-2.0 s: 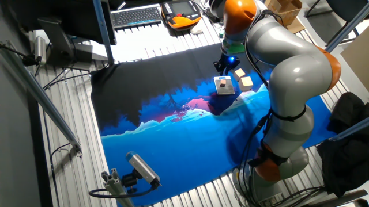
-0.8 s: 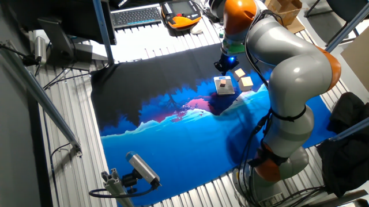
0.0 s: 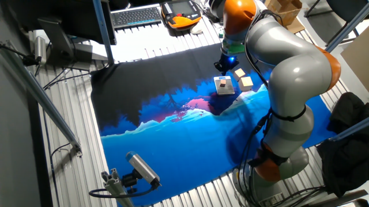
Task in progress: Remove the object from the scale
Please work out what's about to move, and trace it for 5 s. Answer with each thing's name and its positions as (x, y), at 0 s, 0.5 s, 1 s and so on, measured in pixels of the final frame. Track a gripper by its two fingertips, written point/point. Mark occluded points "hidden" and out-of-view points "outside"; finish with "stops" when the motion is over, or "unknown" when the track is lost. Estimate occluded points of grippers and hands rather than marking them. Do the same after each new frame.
gripper: (223, 74)/(223, 74) (223, 74)/(223, 74) (223, 74)/(223, 74) (223, 74)/(223, 74) (223, 74)/(223, 74) (222, 72)/(227, 71) (220, 72)/(229, 71) (220, 75)/(228, 75) (219, 79)/(227, 78) (219, 80)/(227, 79) (219, 82)/(226, 81)

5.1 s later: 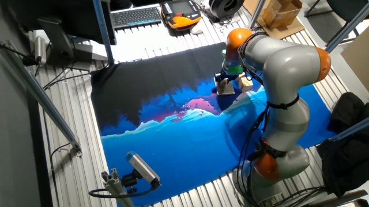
small wooden cube: (223, 83) (223, 83) (223, 83) (223, 83) (223, 81) (221, 85) (221, 85) (222, 86) (223, 87) (224, 89) (226, 92)

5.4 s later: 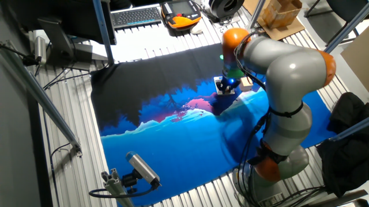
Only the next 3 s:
gripper: (223, 92)/(228, 92) (223, 95)/(228, 95) (222, 96)/(228, 96) (221, 96)/(229, 95) (222, 89)/(225, 89) (226, 85)/(226, 85) (225, 85)/(225, 85)

